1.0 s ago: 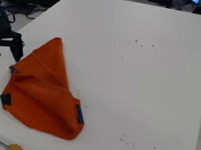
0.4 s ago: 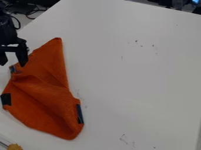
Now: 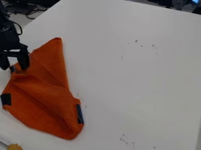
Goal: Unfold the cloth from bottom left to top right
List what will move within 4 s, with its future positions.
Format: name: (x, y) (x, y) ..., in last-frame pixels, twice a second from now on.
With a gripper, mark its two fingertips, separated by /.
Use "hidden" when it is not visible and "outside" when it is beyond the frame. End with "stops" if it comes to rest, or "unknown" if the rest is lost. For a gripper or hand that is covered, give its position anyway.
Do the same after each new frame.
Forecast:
orange cloth: (45, 91) (44, 92) (40, 92) (41, 90) (46, 87) (51, 85) (56, 82) (58, 82) (59, 82)
black robot gripper: (24, 70)/(4, 70) (17, 73)/(9, 71) (14, 71)/(11, 70) (26, 61)/(23, 61) (52, 54)/(50, 53) (78, 46)/(76, 46) (104, 39)/(102, 39) (106, 49)/(104, 49) (108, 55)/(105, 54)

